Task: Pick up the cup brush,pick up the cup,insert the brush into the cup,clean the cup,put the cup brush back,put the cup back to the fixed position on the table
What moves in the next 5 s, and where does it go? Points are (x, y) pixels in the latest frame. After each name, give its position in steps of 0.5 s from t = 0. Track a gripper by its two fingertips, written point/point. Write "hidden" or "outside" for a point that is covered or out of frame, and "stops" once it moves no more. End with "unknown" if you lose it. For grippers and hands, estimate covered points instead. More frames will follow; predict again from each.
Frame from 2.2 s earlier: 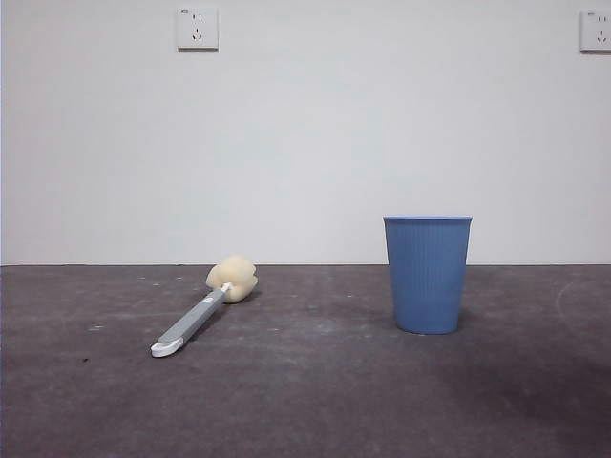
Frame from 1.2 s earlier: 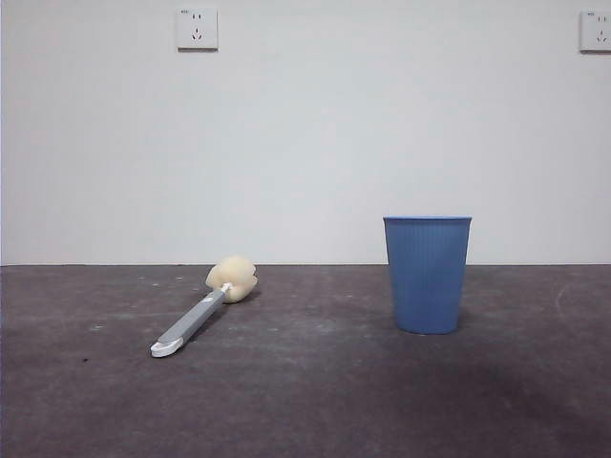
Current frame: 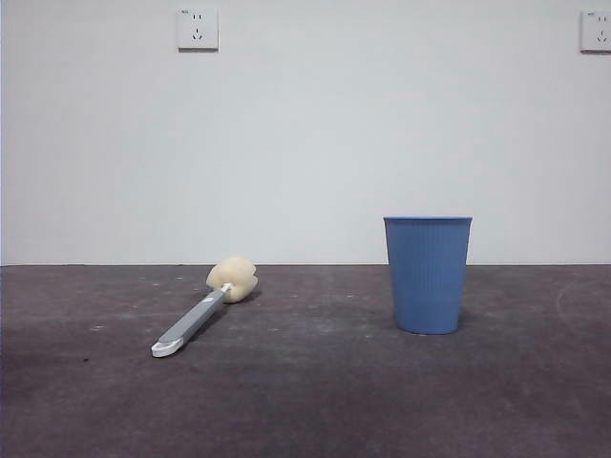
cup brush with grey handle and sponge head: (207, 303) (207, 303) (207, 303) (207, 303) (207, 303) (207, 303) (210, 304) (207, 246) (162, 145) (110, 59) (110, 64)
left gripper: outside outside outside (68, 205)/(154, 179) (142, 288)/(226, 290) (133, 321)/(218, 329) (151, 329)/(197, 339) (157, 269)/(176, 276) (96, 164)/(113, 168) (22, 75)/(39, 77) (16, 79)/(32, 81)
right gripper: outside outside outside outside outside outside outside outside outside (437, 224)/(532, 250) (392, 262)/(479, 272)

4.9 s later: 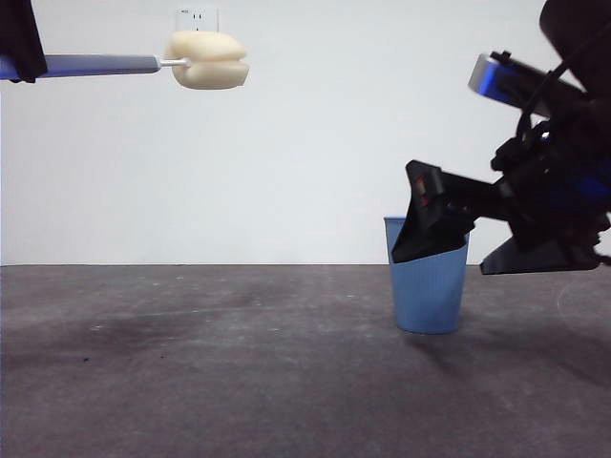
cup brush with grey handle and sponge head: (110, 64) (110, 65) (125, 60) (124, 68) (149, 140) (193, 174) (259, 207) (266, 222) (241, 215) (281, 228) (244, 208)
blue ribbed plastic cup: (427, 273) (427, 273) (427, 273) (428, 270) (472, 233) (486, 215) (461, 214) (450, 216) (459, 217) (446, 213) (471, 183)
left gripper: (16, 79)/(32, 81) (16, 79)/(33, 81) (27, 76)/(44, 76) (21, 83)/(37, 84) (25, 150)/(37, 154) (56, 184)/(66, 187) (134, 222)/(143, 227) (136, 235)/(145, 240) (85, 225)/(95, 230) (175, 248)/(183, 252) (132, 224)/(141, 228)
right gripper: (393, 259)/(481, 269) (386, 274)/(468, 283) (377, 278)/(451, 285) (390, 280)/(448, 282) (451, 271)/(489, 253) (499, 268)/(486, 240) (489, 268)/(458, 238) (481, 271)/(449, 241) (488, 271)/(457, 241) (478, 269)/(446, 239) (487, 232)/(476, 208)

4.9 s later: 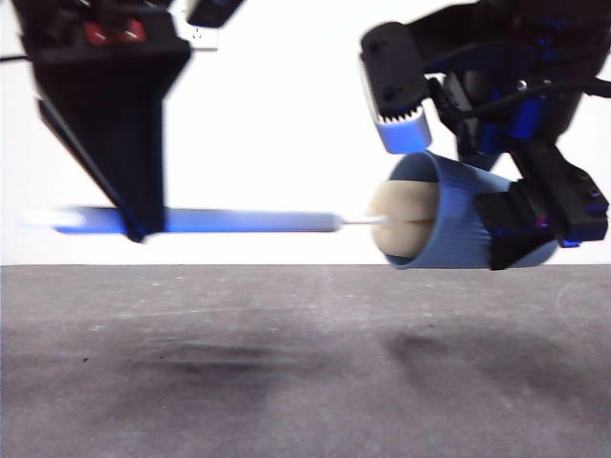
cup brush with grey handle and sponge head: (258, 220) (210, 177) (200, 186) (226, 290) (222, 304) stops
blue ribbed plastic cup: (468, 212) (478, 113) (480, 19) (489, 16) (490, 17) (436, 72) (430, 206) (421, 270) stops
left gripper: (133, 237)/(141, 240) (129, 193)/(142, 198) (154, 205)/(172, 213) (181, 316)/(203, 324) (177, 333)/(212, 338) (157, 276)/(215, 275) (105, 102)/(162, 88) (100, 89)/(156, 75) (96, 89)/(152, 76) (92, 91)/(147, 79) (77, 104)/(125, 95)
right gripper: (495, 268)/(466, 239) (467, 143)/(501, 131) (436, 15)/(513, 34) (443, 8)/(522, 29) (444, 8)/(523, 30) (397, 84)/(471, 97) (394, 222)/(457, 226) (387, 279)/(444, 281) (382, 274)/(445, 277) (385, 247)/(461, 252) (434, 155)/(518, 187)

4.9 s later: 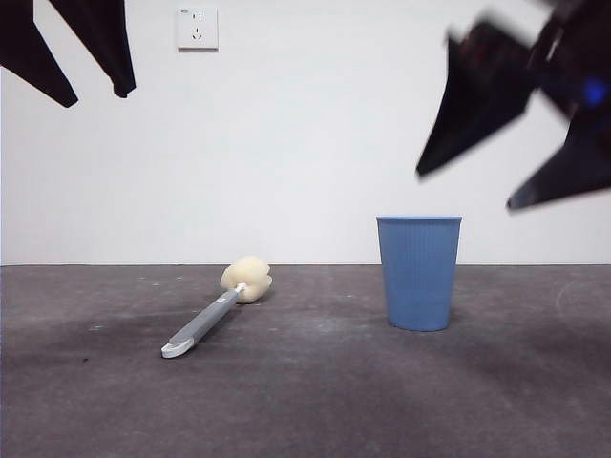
left gripper: (72, 105)/(124, 95) (113, 95)/(128, 91) (118, 92)/(128, 91) outside outside outside outside outside outside outside outside
right gripper: (419, 174)/(509, 205) (539, 20)/(580, 56) (535, 0)/(566, 43) (535, 0)/(566, 43) (535, 0)/(566, 43) (535, 0)/(566, 43) (535, 0)/(566, 43) (535, 0)/(566, 43) (535, 0)/(566, 43) (535, 0)/(566, 35) outside

